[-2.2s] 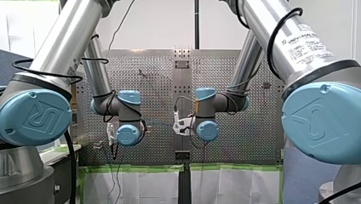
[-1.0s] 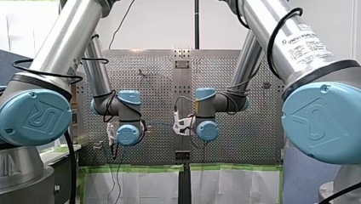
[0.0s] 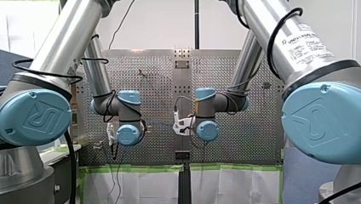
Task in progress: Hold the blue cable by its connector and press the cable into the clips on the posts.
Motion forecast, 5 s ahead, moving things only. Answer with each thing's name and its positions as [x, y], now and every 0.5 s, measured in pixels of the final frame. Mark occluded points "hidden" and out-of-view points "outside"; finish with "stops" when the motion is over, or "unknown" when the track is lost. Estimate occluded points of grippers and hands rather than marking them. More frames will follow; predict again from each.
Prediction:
blue cable: [122, 158] [122, 158] [115, 163] [112, 166] [112, 166] [112, 164] [111, 159] [113, 155] [116, 153] [118, 150] [118, 147]
robot's left gripper: [142, 124] [142, 124] [136, 134] [135, 140] [135, 140] [134, 139] [133, 131] [135, 118] [135, 104] [136, 105] [136, 113]
robot's right gripper: [192, 121] [192, 121] [193, 121] [193, 121] [193, 121] [193, 121] [193, 121] [193, 121] [193, 121] [200, 117] [197, 99]

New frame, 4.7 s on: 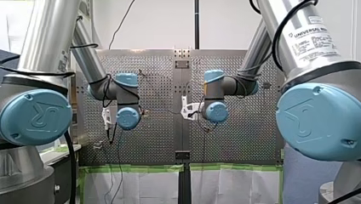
blue cable: [119, 149] [118, 145] [117, 141] [115, 135] [111, 132] [109, 128] [112, 128] stops
robot's left gripper: [137, 109] [136, 111] [138, 94] [137, 82] [131, 82] [131, 75] [130, 75] stops
robot's right gripper: [199, 110] [195, 97] [188, 92] [182, 87] [176, 85] [175, 77] [174, 78] [174, 77] [171, 72] [170, 71] [171, 74]

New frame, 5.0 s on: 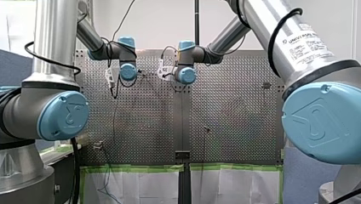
blue cable: [114, 127] [112, 127] [111, 127] [109, 127] [112, 127] [114, 127] [117, 128] [122, 129] [124, 130] stops
robot's left gripper: [132, 72] [132, 75] [131, 75] [128, 71] [129, 75] [128, 75] [129, 78] [130, 82] [132, 76] [132, 75] [136, 71]
robot's right gripper: [171, 74] [172, 75] [175, 76] [178, 78] [180, 76] [183, 76] [182, 77] stops

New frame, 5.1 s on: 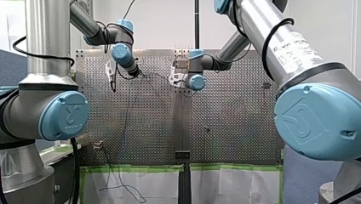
robot's left gripper: [136, 71] [137, 71] [138, 71] [140, 69] [148, 66] [151, 69] [149, 71] [151, 71] [150, 71] [152, 68] [153, 68]

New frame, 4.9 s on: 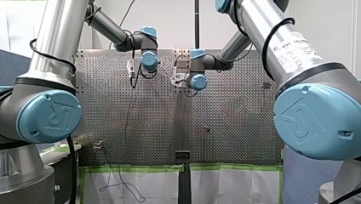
blue cable: [126, 130] [126, 130] [126, 130] [125, 129] [124, 128] [122, 125] [120, 122] [121, 119] [122, 116] [123, 114] [123, 113]
robot's left gripper: [153, 67] [152, 68] [149, 68] [151, 68] [156, 75] [160, 86] [166, 94] [173, 102] [178, 112] [183, 123] [186, 123]
robot's right gripper: [184, 80] [184, 81] [184, 81] [185, 81] [189, 87] [197, 84] [202, 99] [209, 113] [215, 119] [218, 127] [223, 131]

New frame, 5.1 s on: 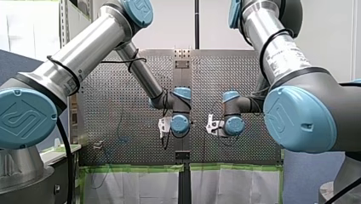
blue cable: [123, 113] [124, 112] [125, 111] [125, 109] [125, 105] stops
robot's left gripper: [186, 123] [187, 129] [194, 133] [196, 130] [199, 136] [202, 134] [201, 134] [204, 134] [205, 134] [203, 133] [202, 130]
robot's right gripper: [223, 132] [227, 133] [226, 132] [231, 133] [240, 132] [236, 137] [236, 135] [234, 132] [234, 130] [233, 127] [232, 126]

